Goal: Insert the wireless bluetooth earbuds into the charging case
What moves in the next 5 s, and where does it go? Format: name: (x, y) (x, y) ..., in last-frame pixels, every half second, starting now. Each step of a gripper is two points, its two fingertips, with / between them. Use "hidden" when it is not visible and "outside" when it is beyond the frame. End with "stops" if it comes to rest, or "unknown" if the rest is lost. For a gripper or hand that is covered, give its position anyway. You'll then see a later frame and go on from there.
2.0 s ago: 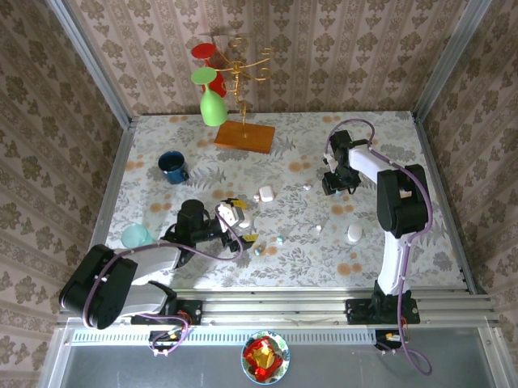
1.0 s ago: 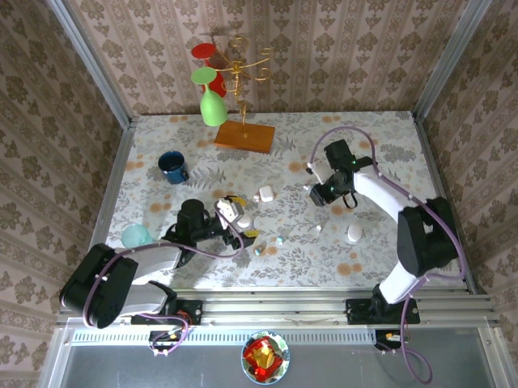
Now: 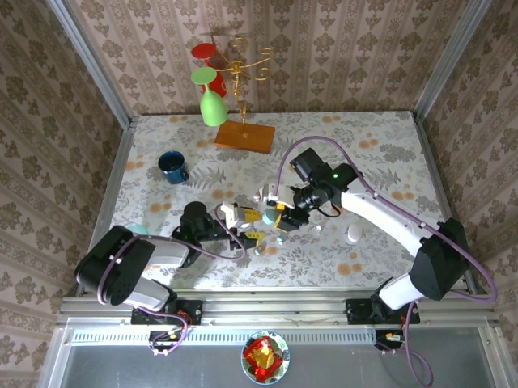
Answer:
light blue charging case: (270, 217) (266, 220) (266, 223) (267, 222) (267, 221) (267, 220) (266, 217) (261, 208) (256, 201) stops
robot's left gripper: (262, 218)/(265, 234) (266, 221)/(267, 235) (267, 221)/(267, 232) (267, 222)/(267, 231) (266, 222)/(266, 230) (265, 220)/(265, 228) (264, 219)/(264, 227) (259, 211)/(260, 219) (253, 204)/(255, 212) stops
robot's right gripper: (276, 225)/(276, 215) (272, 228)/(272, 218) (272, 232)/(271, 222) (272, 232)/(271, 222) (272, 231)/(272, 211) (277, 222)/(281, 201) (276, 203)/(286, 184) (287, 195)/(303, 185) (283, 221)/(297, 219) (274, 231)/(286, 231) (271, 233)/(281, 234)

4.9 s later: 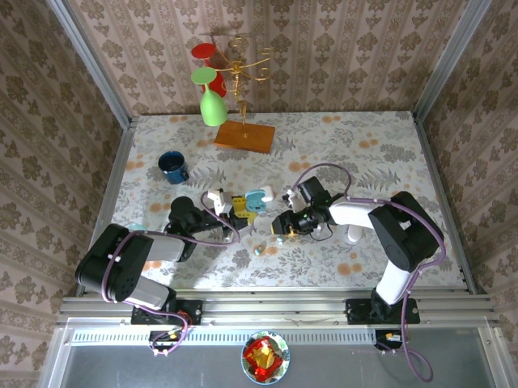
light blue earbud: (280, 240) (279, 241) (278, 242) (277, 245) (277, 246) hidden hidden (272, 206) (265, 209) (264, 210) (263, 213)
robot's right gripper: (272, 232)/(283, 232) (273, 237)/(281, 237) (274, 239)/(280, 239) (274, 240)/(279, 240) (273, 242)/(277, 242) (295, 214)/(299, 214) (309, 203)/(314, 204) (284, 202)/(286, 201) (266, 206)/(268, 205) stops

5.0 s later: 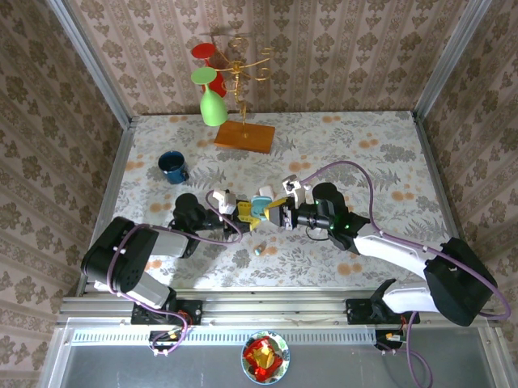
light blue charging case: (261, 208) (258, 205) (248, 193) (242, 191) stops
light blue earbud: (258, 251) (258, 251) (258, 251) (258, 251) (257, 253) (264, 242) (280, 230) (282, 230) (282, 230) hidden (281, 232)
robot's left gripper: (258, 211)/(259, 218) (256, 207)/(257, 215) (246, 197)/(249, 204) (238, 194)/(242, 201) stops
robot's right gripper: (265, 210)/(269, 206) (272, 206)/(283, 200) (275, 229)/(286, 229) (256, 242)/(263, 243) (257, 246)/(260, 247) (264, 239)/(264, 239) (286, 224)/(289, 225) (279, 218)/(290, 219) (276, 225)/(286, 226) (275, 232)/(285, 234) (275, 221)/(284, 222)

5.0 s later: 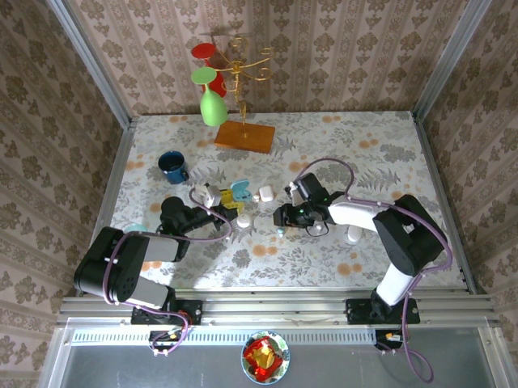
light blue charging case: (241, 191) (242, 191) (242, 191) (242, 192) (242, 192) (242, 192) (244, 194) (248, 197) stops
light blue earbud: (281, 232) (280, 233) (279, 235) (278, 235) (278, 234) (278, 237) (278, 232) (270, 213) (255, 199) (247, 200) (244, 201)
robot's left gripper: (239, 195)/(243, 202) (239, 196)/(243, 202) (239, 195)/(243, 202) (239, 196)/(243, 202) (240, 196)/(243, 202) (240, 196)/(243, 202) (242, 197)/(245, 204) (245, 202)/(249, 210) stops
robot's right gripper: (275, 221)/(285, 222) (275, 229)/(283, 230) (276, 231)/(282, 232) (274, 230)/(281, 230) (271, 229)/(278, 229) (274, 233)/(279, 232) (277, 230)/(280, 230) (274, 209)/(278, 209) (255, 195)/(258, 194) (248, 195)/(252, 194) (243, 196)/(247, 195)

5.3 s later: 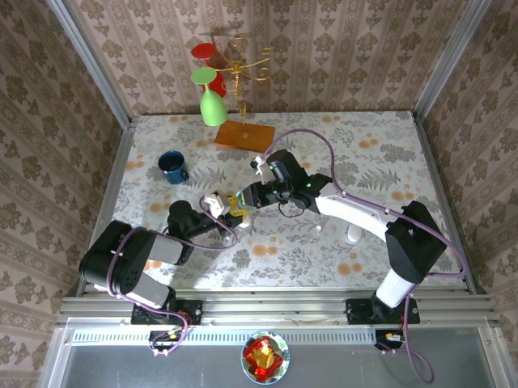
light blue charging case: (246, 199) (247, 199) (247, 200) (247, 201) (247, 201) (248, 194) (250, 185) (251, 181) (258, 178) (286, 170) (309, 167)
robot's left gripper: (243, 202)/(247, 209) (243, 202)/(247, 209) (243, 202)/(247, 209) (244, 203)/(247, 210) (244, 204)/(247, 211) (242, 192)/(246, 200) (248, 184)/(252, 191) (249, 181)/(254, 188) (245, 174)/(258, 195) (240, 183)/(257, 208) (237, 194)/(254, 218)
robot's right gripper: (243, 197)/(247, 196) (240, 199)/(246, 197) (242, 197)/(252, 194) (237, 181)/(247, 179) (244, 197)/(253, 196) (265, 184)/(275, 188) (260, 176)/(262, 186) (258, 178)/(257, 184) (260, 178)/(259, 181) (295, 169)/(297, 173) (317, 162)/(320, 167)

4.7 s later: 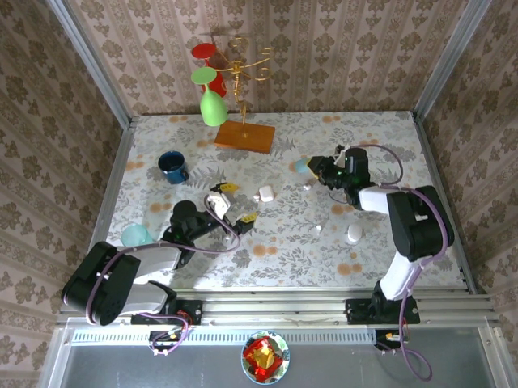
light blue charging case: (302, 166) (314, 168) stops
white oval charging case: (354, 234) (354, 234) hidden hidden hidden hidden hidden hidden (291, 195) hidden (288, 217)
robot's left gripper: (239, 188)/(256, 212) (238, 193)/(254, 217) (233, 193)/(251, 214) (233, 191)/(251, 212) (235, 192)/(253, 213) (236, 193)/(253, 214) (236, 193)/(254, 215) (249, 197)/(261, 223) (257, 203)/(264, 227) (254, 199)/(263, 223) (253, 197)/(263, 222)
robot's right gripper: (307, 162)/(309, 167) (317, 162)/(323, 169) (325, 161)/(339, 168) (343, 210)/(364, 215) (347, 232)/(369, 237) (345, 233)/(357, 236) (337, 230)/(348, 231) (308, 210)/(316, 206) (292, 211)/(297, 202) (294, 207)/(303, 205) (289, 220)/(301, 220)

